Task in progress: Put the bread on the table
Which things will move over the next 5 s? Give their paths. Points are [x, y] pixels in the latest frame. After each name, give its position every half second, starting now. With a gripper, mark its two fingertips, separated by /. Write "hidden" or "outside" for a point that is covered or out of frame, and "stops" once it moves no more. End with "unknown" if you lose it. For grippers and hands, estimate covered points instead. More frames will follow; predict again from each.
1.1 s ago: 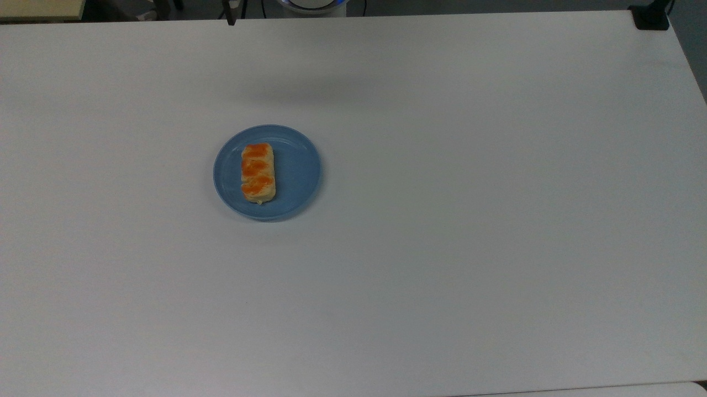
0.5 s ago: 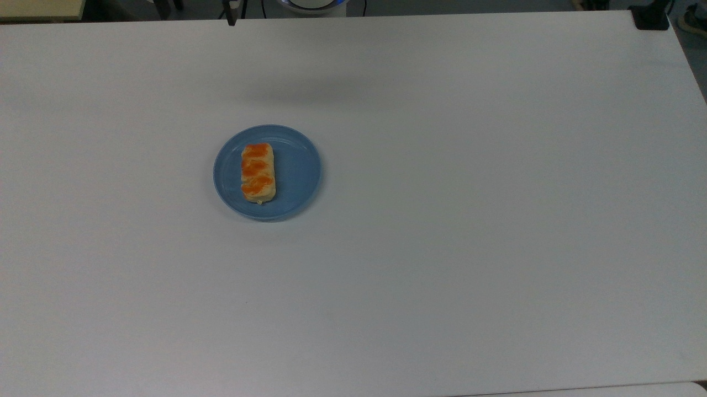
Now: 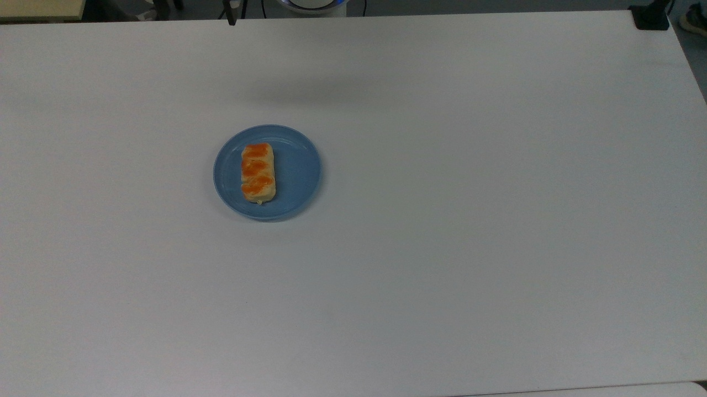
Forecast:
bread roll with orange top: [258, 173] [258, 173] [258, 173] [258, 173] [258, 173] [258, 173] [261, 174] [255, 178] [242, 199] [248, 241] [265, 269]
gripper: [170, 22]/[231, 24] [170, 22]/[231, 25] [184, 41]/[244, 40] [208, 99]/[265, 98] [231, 142]/[282, 139] [237, 167]/[285, 163] [252, 172]/[280, 169] [254, 174]/[263, 173] [238, 187]/[246, 186] [238, 237]/[245, 237] [269, 266]/[278, 265]

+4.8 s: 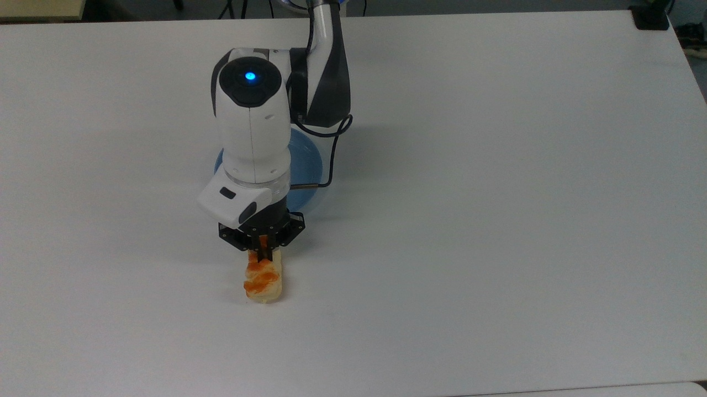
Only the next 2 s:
gripper: [262, 263]/[269, 262] [256, 267]/[286, 263] [200, 213]/[258, 217] [191, 57]/[252, 65] [198, 22]/[259, 28]

